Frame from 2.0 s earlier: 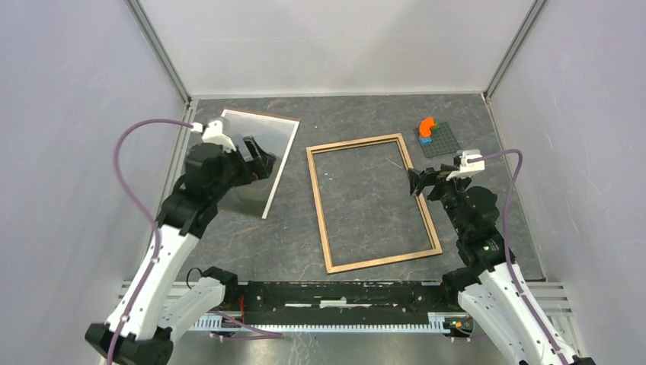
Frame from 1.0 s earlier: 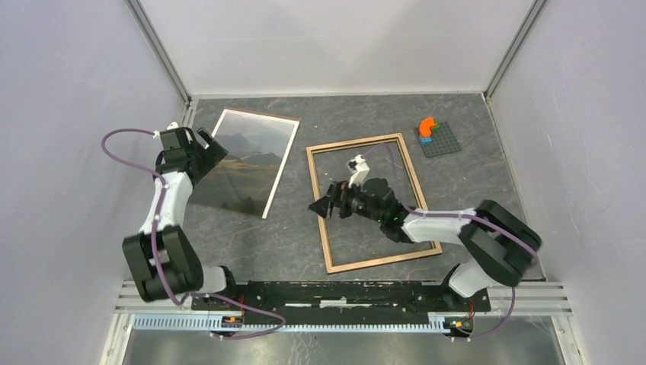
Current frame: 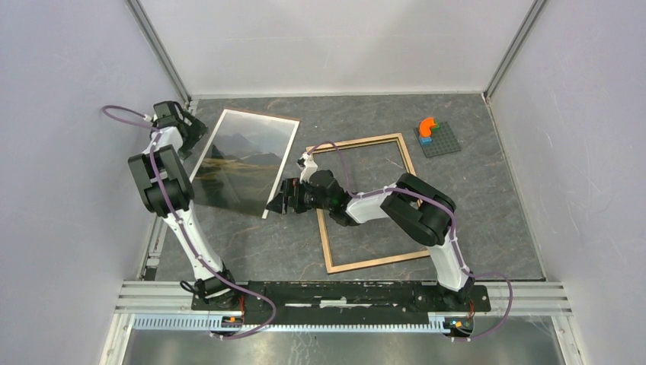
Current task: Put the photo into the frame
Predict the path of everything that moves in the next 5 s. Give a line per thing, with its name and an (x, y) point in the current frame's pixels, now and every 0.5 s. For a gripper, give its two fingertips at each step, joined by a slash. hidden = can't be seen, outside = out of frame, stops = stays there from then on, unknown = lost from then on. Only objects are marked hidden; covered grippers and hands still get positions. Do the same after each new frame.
robot's left gripper: (191, 152)/(206, 133) (194, 162)/(208, 143) (196, 183)/(210, 162) (207, 197)/(224, 176) (212, 202)/(228, 182) (211, 201)/(228, 181) (216, 202)/(234, 182) (226, 206)/(243, 187) (202, 185)/(219, 166) (193, 178)/(210, 159) (196, 182)/(212, 163)
robot's right gripper: (267, 207)/(284, 203) (265, 206)/(282, 204) (272, 205)/(289, 205) (275, 208)/(291, 209) (271, 208)/(287, 210) (270, 206)/(284, 210) (270, 203)/(282, 208) (277, 211)/(290, 215) stops

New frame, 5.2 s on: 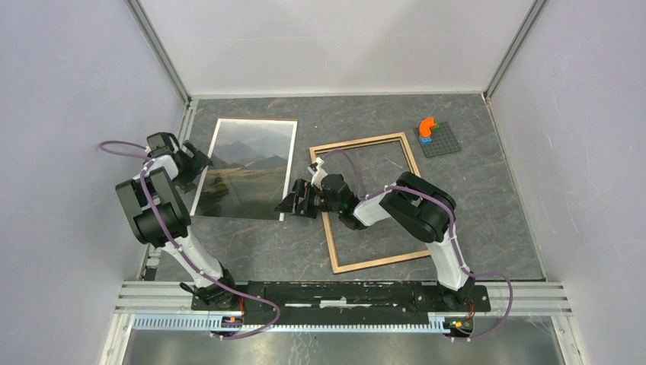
clear plastic sheet: (247, 167) (248, 168) (251, 170) (254, 171) (255, 171) (256, 171) (256, 168) (266, 160) (318, 174) (364, 190) (367, 185)
robot's left gripper: (196, 184)/(212, 165) (197, 189)/(212, 168) (200, 190)/(216, 171) (203, 193)/(219, 174) (203, 195)/(220, 175) (206, 197)/(222, 177) (204, 181)/(224, 163) (223, 157)/(245, 143) (243, 151)/(264, 141) (260, 153)/(280, 145) (266, 155)/(285, 148)
robot's right gripper: (275, 210)/(289, 212) (273, 209)/(287, 212) (276, 210)/(289, 213) (280, 211)/(293, 215) (279, 206)/(289, 214) (276, 202)/(284, 207) (284, 201)/(286, 202) (310, 188)/(310, 188) (372, 214)/(372, 214) (402, 216)/(402, 216) (411, 208)/(411, 208)

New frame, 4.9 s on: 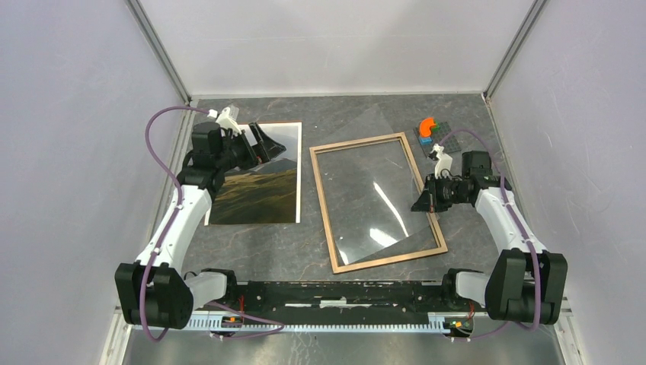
clear plastic sheet: (367, 185) (366, 186) (365, 186) (365, 188) (368, 192) (368, 195) stops
robot's left gripper: (265, 155)/(284, 148) (268, 155)/(287, 149) (268, 156)/(288, 149) (268, 156)/(288, 149) (269, 156)/(288, 150) (270, 156)/(289, 150) (270, 156)/(289, 150) (271, 157)/(290, 151) (271, 158)/(291, 152) (278, 164)/(297, 158) (290, 189)/(308, 178)
robot's right gripper: (411, 208)/(411, 208) (409, 211)/(409, 211) (406, 210)/(406, 210) (406, 212)/(406, 212) (407, 217)/(407, 217) (409, 220)/(409, 220) stops

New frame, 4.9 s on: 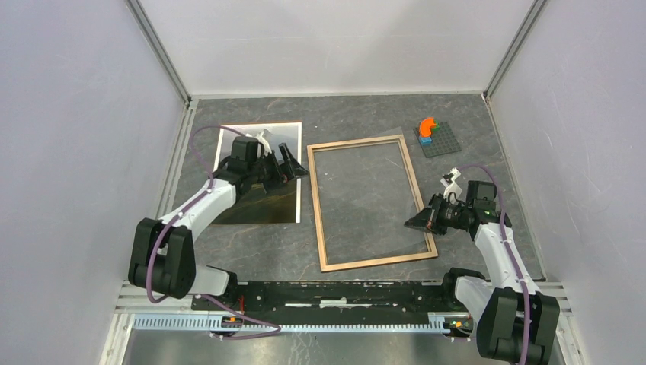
clear plastic sheet: (367, 199) (367, 199) (367, 199) (367, 199) (365, 195) (364, 188) (363, 179) (353, 172) (352, 179) (357, 187) (359, 189)
robot's left gripper: (289, 183)/(308, 173) (299, 210)/(315, 196) (302, 209)/(317, 195) (302, 209)/(318, 194) (302, 210)/(318, 195) (300, 202)/(318, 190) (294, 197)/(312, 185) (275, 164)/(297, 155) (271, 168)/(294, 159) stops
robot's right gripper: (405, 223)/(405, 223) (404, 223)/(404, 223) (402, 219)/(407, 221) (403, 216)/(409, 219) (403, 190)/(408, 193) (399, 180)/(399, 180) (399, 165)/(399, 165) (376, 150)/(376, 150) (375, 168)/(375, 168) (391, 179)/(391, 179) (395, 183)/(395, 183)

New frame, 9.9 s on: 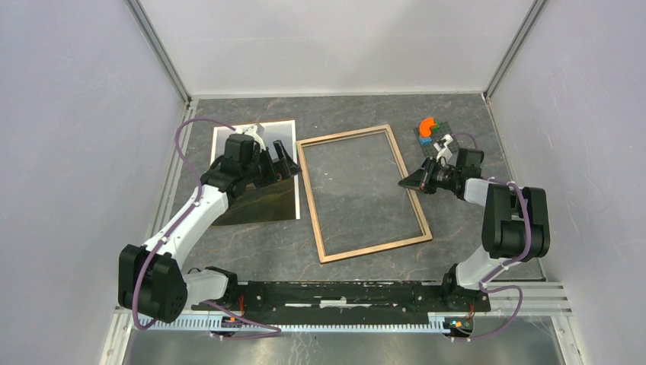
robot's left gripper: (278, 178)/(300, 170) (278, 179)/(300, 171) (279, 180)/(301, 172) (284, 187)/(306, 179) (296, 200)/(318, 191) (299, 203)/(320, 193) (305, 200)/(326, 191) (306, 200)/(328, 191) (318, 200)/(340, 193) (310, 195)/(333, 187) (287, 191)/(307, 179)
robot's right gripper: (399, 183)/(399, 183) (398, 183)/(401, 185) (401, 180)/(412, 184) (404, 169)/(429, 166) (397, 180)/(412, 179) (399, 182)/(409, 182) (395, 183)/(403, 183) (395, 182)/(402, 182) (400, 192)/(409, 194) (413, 180)/(430, 180) (373, 197)/(396, 189)

